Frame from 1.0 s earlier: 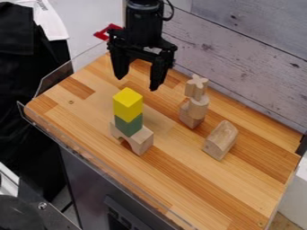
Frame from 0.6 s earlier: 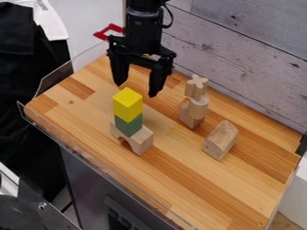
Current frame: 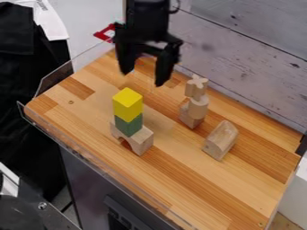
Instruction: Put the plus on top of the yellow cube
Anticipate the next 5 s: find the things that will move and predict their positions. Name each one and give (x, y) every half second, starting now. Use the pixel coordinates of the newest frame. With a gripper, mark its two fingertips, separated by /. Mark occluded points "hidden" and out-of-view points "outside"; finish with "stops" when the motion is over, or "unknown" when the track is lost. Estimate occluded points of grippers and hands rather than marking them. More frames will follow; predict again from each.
wooden plus-shaped block: (196, 87) (196, 87) (196, 87) (196, 87) (197, 87) (197, 88) (198, 88) (176, 72) (135, 69) (118, 83) (122, 86)
black robot gripper: (125, 74)/(158, 86) (154, 60)/(187, 75) (169, 64)/(202, 79) (175, 73)/(208, 88) (178, 80)/(207, 93) (182, 86)/(206, 96) (185, 92)/(204, 100) (164, 76)/(183, 84) (123, 74)/(143, 84) (105, 88)/(124, 98) (110, 91)/(129, 101)

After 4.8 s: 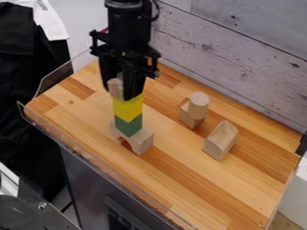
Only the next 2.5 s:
wooden plus-shaped block: (120, 86) (125, 86) (130, 90) stops
black robot gripper: (108, 92)/(127, 101) (112, 91)/(131, 100) (109, 91)/(140, 105) (118, 83)/(151, 96) (144, 76)/(179, 91) (166, 70)/(201, 87)

